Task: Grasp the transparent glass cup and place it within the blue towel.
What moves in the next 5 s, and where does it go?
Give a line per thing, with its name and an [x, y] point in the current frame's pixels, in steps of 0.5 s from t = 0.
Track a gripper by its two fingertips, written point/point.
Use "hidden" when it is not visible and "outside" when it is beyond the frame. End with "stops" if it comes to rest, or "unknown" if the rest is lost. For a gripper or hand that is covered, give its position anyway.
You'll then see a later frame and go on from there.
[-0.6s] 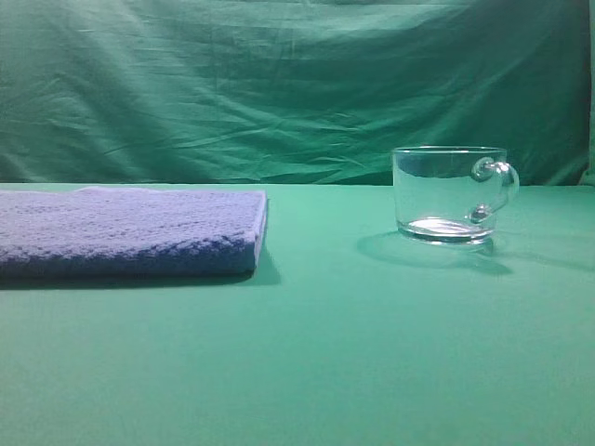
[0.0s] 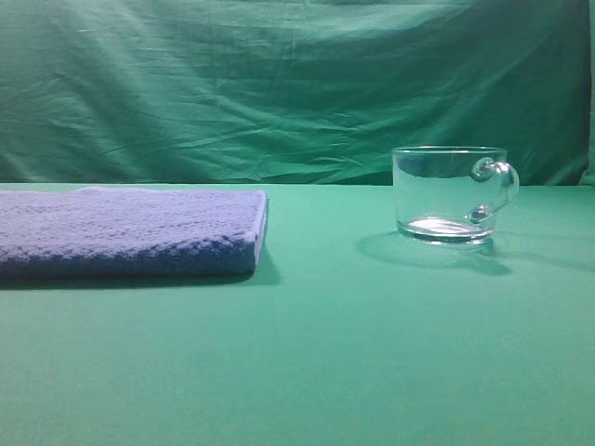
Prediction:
transparent glass cup: [452, 194] [452, 194] [452, 194] [452, 194] [452, 194] [452, 194] [452, 194] [450, 194] [445, 193] [428, 178] [298, 123]
black robot gripper: outside outside outside outside outside outside [552, 56]/[588, 63] [484, 143]/[560, 148] [484, 199]/[523, 199] [472, 196]/[495, 195] [341, 131]/[363, 132]

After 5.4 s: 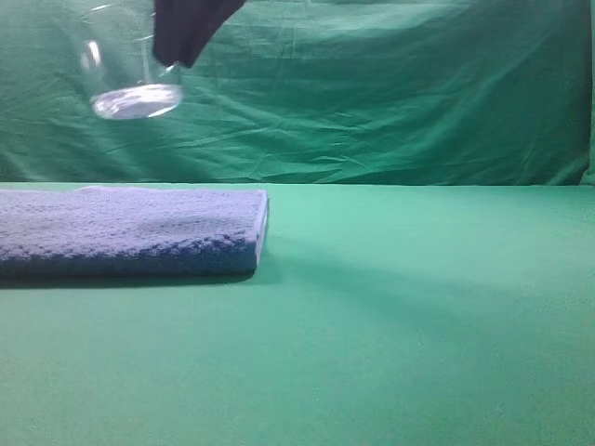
transparent glass cup: [129, 60] [57, 167] [62, 176] stops
black robot gripper: [166, 64]/[188, 66] [84, 174]/[113, 170] [70, 167]/[146, 152] [139, 29]/[156, 32] outside outside outside outside outside outside outside

